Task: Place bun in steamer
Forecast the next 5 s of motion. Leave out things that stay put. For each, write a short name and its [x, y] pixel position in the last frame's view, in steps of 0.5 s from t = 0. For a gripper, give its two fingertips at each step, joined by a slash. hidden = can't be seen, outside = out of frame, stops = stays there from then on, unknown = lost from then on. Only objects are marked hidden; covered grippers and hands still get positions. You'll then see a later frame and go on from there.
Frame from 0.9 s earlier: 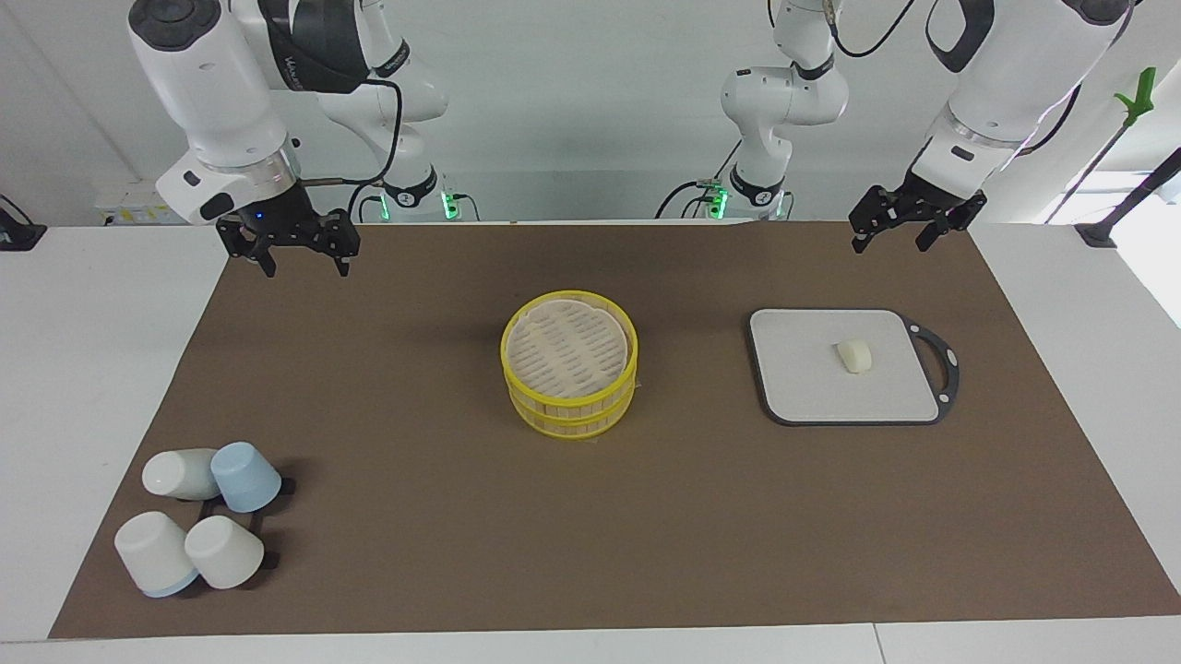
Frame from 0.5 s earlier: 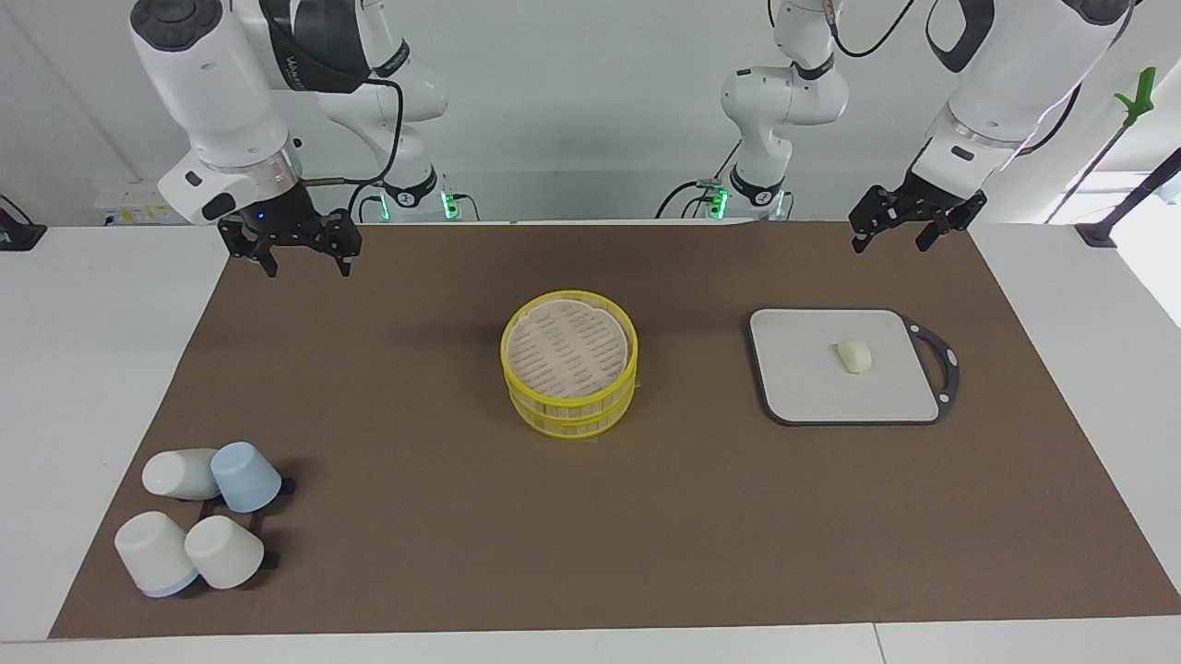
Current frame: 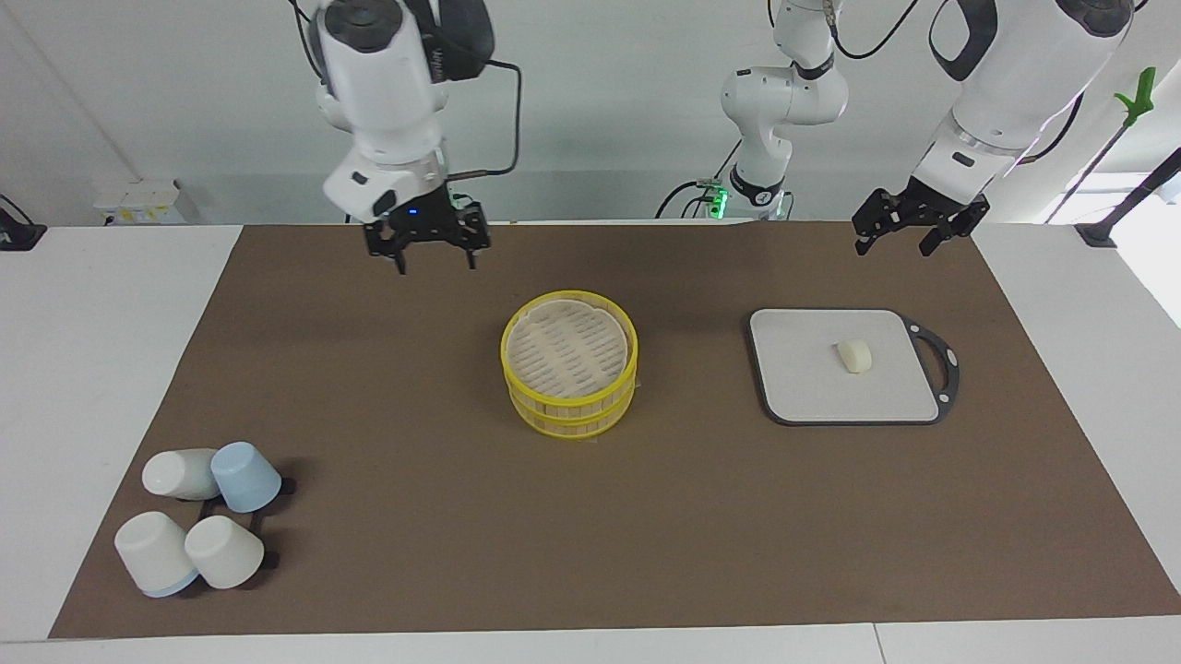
yellow-rimmed bamboo steamer lid: [570, 352] [570, 352] [570, 352] [570, 352] [566, 351] [461, 346] [281, 343] [295, 345] [298, 345] [317, 349] [490, 340]
small white bun: [854, 354] [854, 354] [855, 354] [859, 356] [864, 359] [839, 352] [649, 335] [581, 351] [569, 357] [568, 358] hidden
robot's left gripper: [864, 252]/[923, 252] [861, 311]/[909, 308] [838, 350]/[882, 345] [841, 354]/[876, 350] [852, 357]/[865, 355] [836, 348]/[850, 346] [611, 330]/[626, 327] [558, 352]/[572, 350] [552, 358]/[582, 353] [603, 358]/[651, 344] [816, 319]/[869, 307]
robot's right gripper: [408, 271]/[471, 266] [561, 320]/[617, 319] [599, 341]/[651, 336] [616, 342]/[651, 338] [630, 344]/[634, 343] [533, 334]/[538, 334] [355, 315]/[360, 314] [378, 313]/[383, 312] [376, 313]/[382, 312] [393, 316]/[398, 315] [577, 311]/[581, 310]

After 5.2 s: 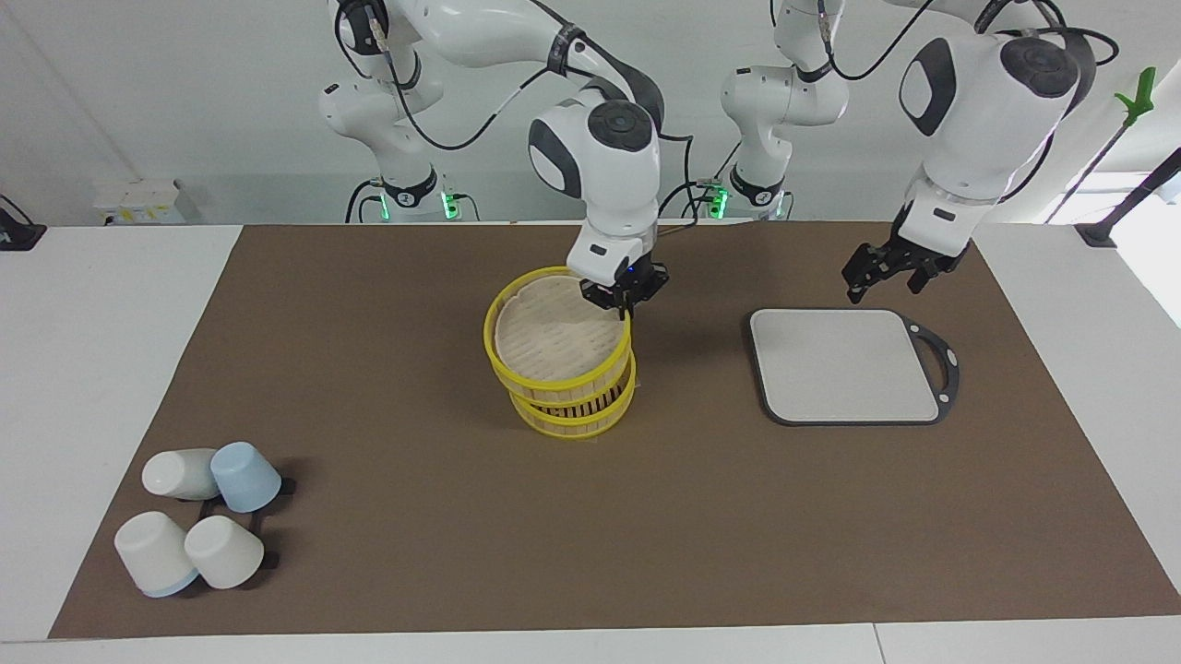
robot's left gripper: [856, 299]/[912, 289] [866, 258]/[924, 250] stops
robot's right gripper: [622, 318]/[626, 317] [633, 333]/[638, 333] [630, 338]/[634, 337] [630, 340]/[634, 339] [621, 342]/[640, 338] [556, 334]/[611, 329] [371, 287]/[436, 282] [312, 262]/[379, 255] [307, 251]/[374, 244] [304, 242]/[371, 235] [263, 243]/[330, 241]

